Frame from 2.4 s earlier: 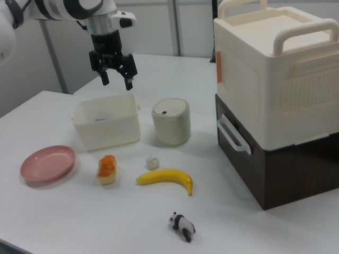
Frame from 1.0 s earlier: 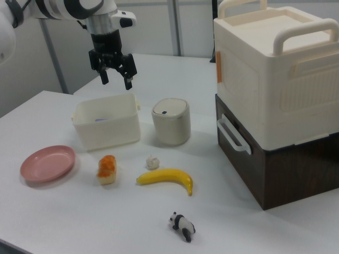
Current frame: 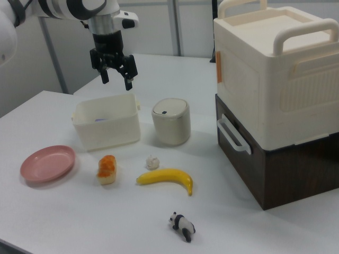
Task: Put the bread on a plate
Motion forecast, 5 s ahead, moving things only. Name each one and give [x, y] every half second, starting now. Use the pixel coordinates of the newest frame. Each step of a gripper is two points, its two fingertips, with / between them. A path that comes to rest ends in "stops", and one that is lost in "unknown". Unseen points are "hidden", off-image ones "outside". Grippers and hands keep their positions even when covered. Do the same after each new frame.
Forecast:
gripper: [130, 89]/[108, 84] [130, 89]/[108, 84] [130, 89]/[108, 83] [130, 89]/[108, 83] [128, 91]/[104, 87] [111, 108]/[88, 106] [103, 131]/[81, 129] [97, 143]/[75, 141] [101, 155]/[78, 154] [115, 161]/[93, 160] [120, 161]/[98, 161]

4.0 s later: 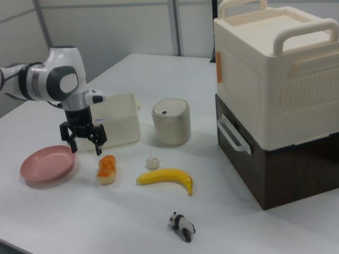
orange-topped bread: [107, 169] [107, 169] [107, 169] [105, 168] [95, 160] [85, 151] [70, 152] [54, 155] [44, 160] [44, 166] [44, 166]
gripper: [100, 154]/[78, 152] [114, 161]/[92, 160] [120, 161]/[98, 161] [122, 168]/[100, 169] [116, 174]/[108, 174] [99, 158]/[92, 158] [65, 148]/[58, 149] [50, 160]/[42, 162] [58, 155]/[38, 160] [64, 147]/[41, 153] [72, 137]/[47, 144]

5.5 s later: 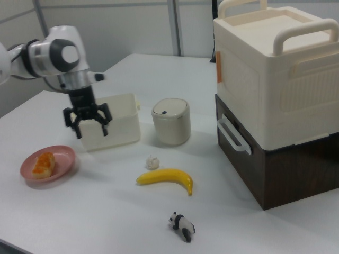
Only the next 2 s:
gripper: [105, 136]/[81, 139] [125, 109]/[102, 106] [135, 88]/[113, 85] [135, 91]/[113, 88] [133, 92]/[112, 87]

